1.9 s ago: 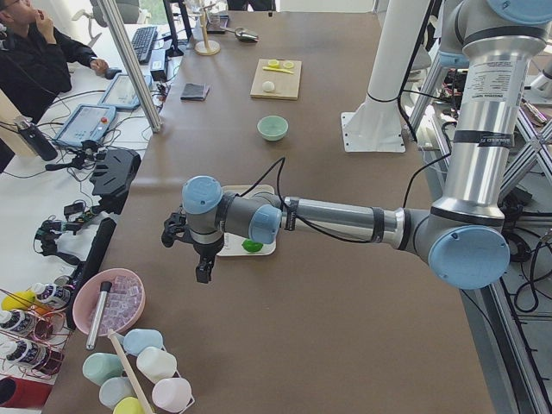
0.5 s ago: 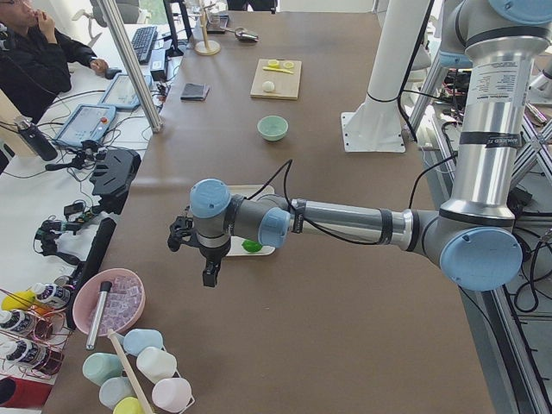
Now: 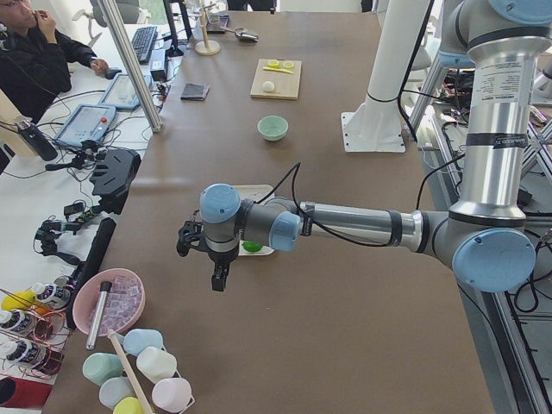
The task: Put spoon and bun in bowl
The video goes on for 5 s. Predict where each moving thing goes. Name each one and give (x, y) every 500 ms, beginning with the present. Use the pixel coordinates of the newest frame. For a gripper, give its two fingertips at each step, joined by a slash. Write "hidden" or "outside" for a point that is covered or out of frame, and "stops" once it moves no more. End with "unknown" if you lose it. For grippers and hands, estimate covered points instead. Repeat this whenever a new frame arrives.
robot's left gripper: (221, 286)/(229, 257) (225, 290)/(232, 260) (226, 290)/(233, 261) (226, 290)/(233, 261) (225, 289)/(232, 260) (225, 289)/(232, 260) (219, 278)/(228, 250) (207, 232)/(218, 208) (217, 206)/(226, 185) (220, 203)/(226, 183) (230, 204)/(234, 185)
robot's right gripper: (273, 16)/(276, 9) (273, 16)/(275, 10) (273, 16)/(276, 10) (274, 17)/(276, 10) (273, 16)/(276, 10) (273, 16)/(276, 10) (271, 16)/(273, 9) (263, 17)/(264, 11) (260, 21)/(260, 15) (259, 25)/(260, 19) (258, 30)/(259, 25)

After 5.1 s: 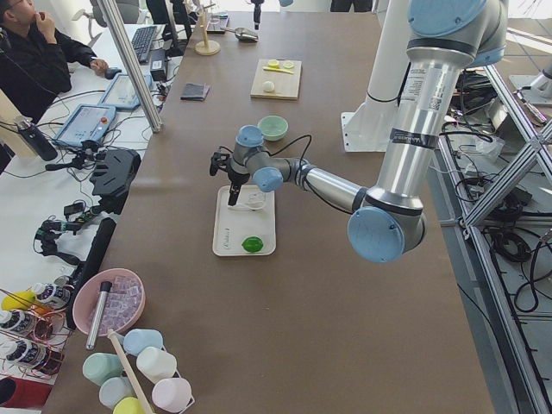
white spoon: (248, 205) (248, 205) (248, 205) (248, 205) (248, 205) (247, 203) (244, 178) (242, 153) (240, 136) (242, 133) (243, 131)
robot's left gripper: (231, 204)/(235, 186) (237, 210)/(242, 192) (239, 213)/(243, 198) (240, 216)/(243, 204) (239, 212)/(242, 203) (240, 205)/(240, 202) (234, 180)/(235, 177) (232, 149)/(233, 146) (232, 137)/(233, 134) stops
robot's right gripper: (258, 31)/(259, 26) (257, 34)/(258, 29) (256, 34)/(257, 29) (256, 35)/(257, 29) (256, 35)/(257, 29) (257, 35)/(258, 29) (254, 37)/(256, 32) (256, 50)/(258, 44) (265, 73)/(266, 65) (270, 87)/(271, 78) (270, 89)/(270, 82)

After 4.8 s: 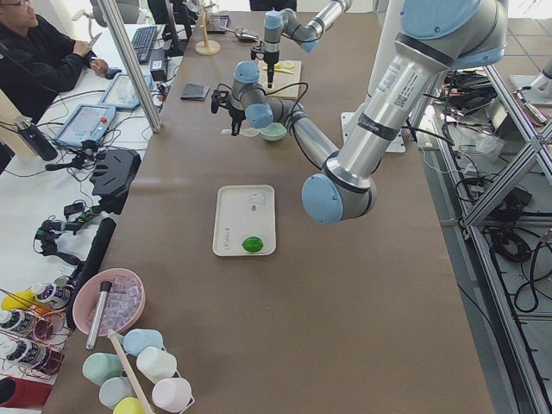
white spoon: (242, 132) (245, 129) (251, 121) (256, 122) (260, 126) (264, 129) stops
white round bun: (268, 86) (267, 84) hidden hidden hidden (259, 75) (260, 79) (262, 88) (265, 102) (267, 117) (271, 125)
robot's left gripper: (234, 135)/(235, 132) (237, 132)/(238, 129) (244, 124)/(244, 121) (259, 122)/(259, 119) (265, 124)/(265, 121) (261, 126)/(262, 115) (235, 137)/(238, 120) (201, 176)/(213, 161) (195, 191)/(208, 175) stops
robot's right gripper: (270, 89)/(270, 81) (269, 87)/(269, 84) (264, 81)/(265, 79) (263, 77)/(263, 76) (261, 77)/(261, 76) (259, 77)/(259, 76) (259, 79)/(259, 78) (267, 95)/(267, 94) (271, 109)/(271, 108) (270, 117)/(271, 113) (267, 113)/(269, 105)

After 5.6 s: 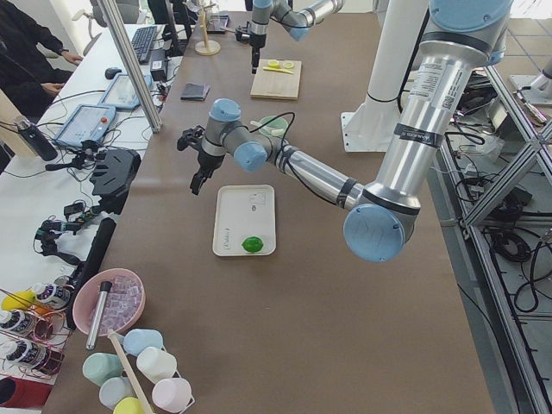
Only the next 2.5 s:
robot's left gripper: (195, 193)/(208, 178) (200, 201)/(212, 183) (203, 236)/(215, 215) (226, 280)/(234, 253) (235, 294)/(240, 263) (235, 295)/(239, 263)
robot's right gripper: (254, 73)/(253, 64) (249, 40)/(249, 32) (262, 20)/(263, 13) (276, 10)/(279, 5) (281, 9)/(283, 3) (280, 8)/(282, 3)

